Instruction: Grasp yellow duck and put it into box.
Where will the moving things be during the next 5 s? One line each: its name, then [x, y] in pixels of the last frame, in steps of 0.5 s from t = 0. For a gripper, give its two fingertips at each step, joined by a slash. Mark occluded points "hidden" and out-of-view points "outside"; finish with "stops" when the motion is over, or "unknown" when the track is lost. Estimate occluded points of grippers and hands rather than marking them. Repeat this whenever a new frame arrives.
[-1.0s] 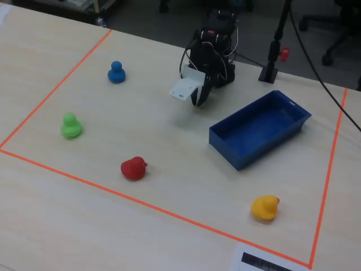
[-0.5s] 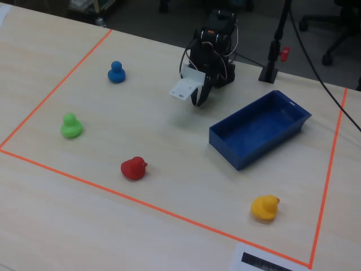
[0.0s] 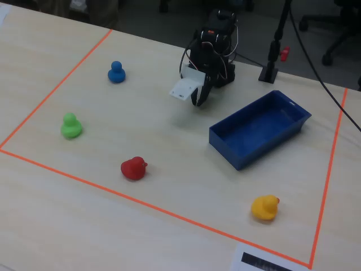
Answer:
gripper: [196, 106]/[196, 106] [196, 106]/[196, 106] [196, 107]/[201, 109] [192, 89]/[211, 98] [231, 143]/[260, 152] [256, 171]/[290, 174] [256, 183]/[287, 180] [250, 195]/[284, 193] [254, 201]/[287, 198] [265, 207]/[296, 204] [263, 210]/[281, 208]

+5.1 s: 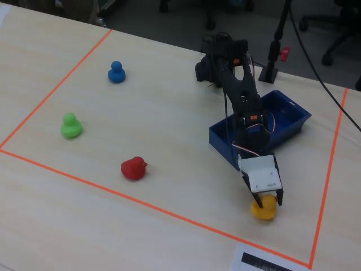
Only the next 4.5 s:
yellow rubber duck: [264, 207] [253, 201] [239, 113] [248, 102] [255, 111] [263, 115] [262, 122] [259, 127] stops
gripper: [263, 211]/[274, 209] [255, 204]/[259, 204] [233, 92]/[237, 91] [247, 105]/[250, 106] [251, 115]/[254, 116] [250, 111]/[272, 119] [224, 66]/[227, 66] [190, 97]/[190, 97] [195, 106]/[195, 106] [197, 106]/[198, 107]

